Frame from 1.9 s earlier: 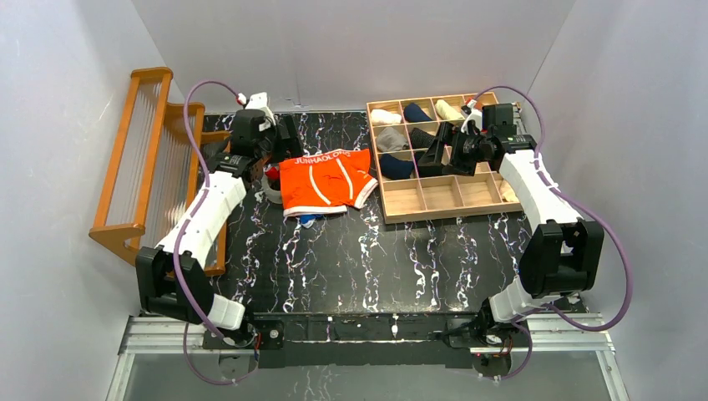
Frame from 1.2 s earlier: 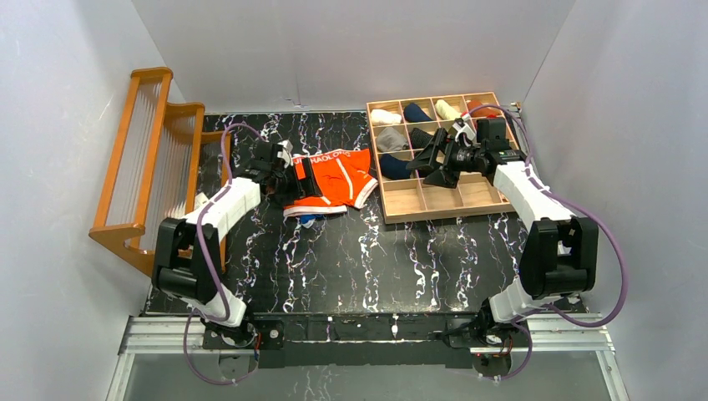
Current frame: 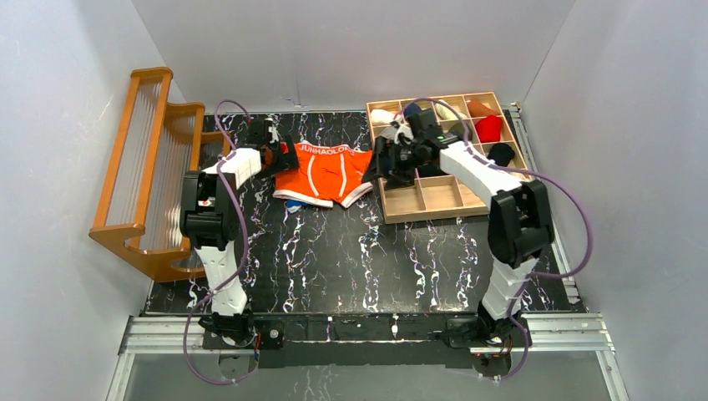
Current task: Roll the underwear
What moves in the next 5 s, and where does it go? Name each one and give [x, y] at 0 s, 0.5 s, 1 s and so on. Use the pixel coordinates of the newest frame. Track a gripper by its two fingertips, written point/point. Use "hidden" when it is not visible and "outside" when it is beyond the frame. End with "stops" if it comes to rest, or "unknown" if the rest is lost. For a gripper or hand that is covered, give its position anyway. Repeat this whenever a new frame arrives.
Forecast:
orange underwear with white trim: [323, 174] [322, 174] [321, 170] [326, 178] [327, 183] [326, 183] [326, 180] [323, 168] [321, 154] [326, 230] [320, 271]
robot's left gripper: [272, 173]/[296, 167] [293, 181]/[295, 180] [304, 150]/[304, 149] [310, 179]/[315, 177] [287, 186]/[300, 183] [284, 181]/[300, 177] [297, 185]/[298, 185] [300, 158]/[300, 158] [309, 95]/[309, 95] [313, 141]/[313, 141] [289, 245]/[293, 241]
robot's right gripper: [362, 180]/[384, 188] [343, 190]/[366, 192] [345, 192]/[370, 194] [349, 198]/[374, 201] [349, 198]/[374, 201] [349, 198]/[374, 202] [349, 198]/[373, 202] [350, 198]/[375, 201] [357, 187]/[383, 190] [369, 174]/[395, 180] [352, 204]/[374, 206]

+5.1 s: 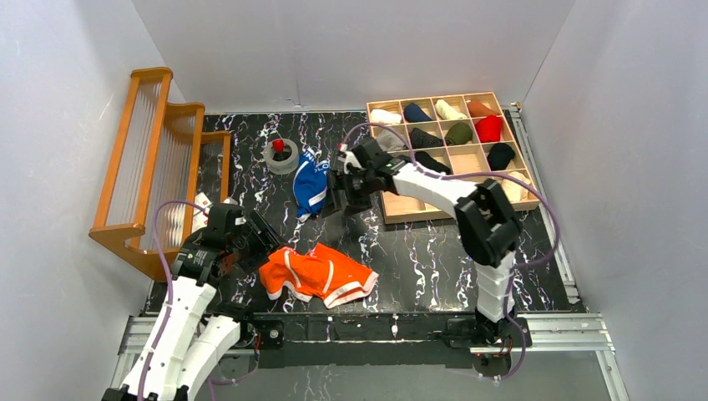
orange underwear with white trim: [317, 275] [317, 275] [317, 275] [317, 275] [317, 275] [317, 275] [308, 251] [305, 234] [318, 243] [323, 246] [324, 246]
blue underwear with white trim: [313, 186] [310, 184] [321, 152] stops
robot's left gripper: [271, 257]/[287, 243] [260, 259]/[280, 243] [263, 264]/[285, 247] [261, 266]/[286, 246] [265, 262]/[289, 242] [274, 266]/[291, 250] [277, 223]/[278, 222] [264, 215]/[270, 211] [269, 255]/[288, 238] [260, 260]/[279, 245] [267, 253]/[273, 248]
robot's right gripper: [322, 214]/[344, 215] [293, 203]/[313, 202] [330, 167]/[352, 168] [351, 197]/[375, 199] [364, 263]/[382, 266] [368, 271]/[376, 272] [349, 226]/[349, 226] [353, 191]/[353, 191] [374, 232]/[374, 232] [371, 221]/[380, 219] [357, 204]/[373, 201]

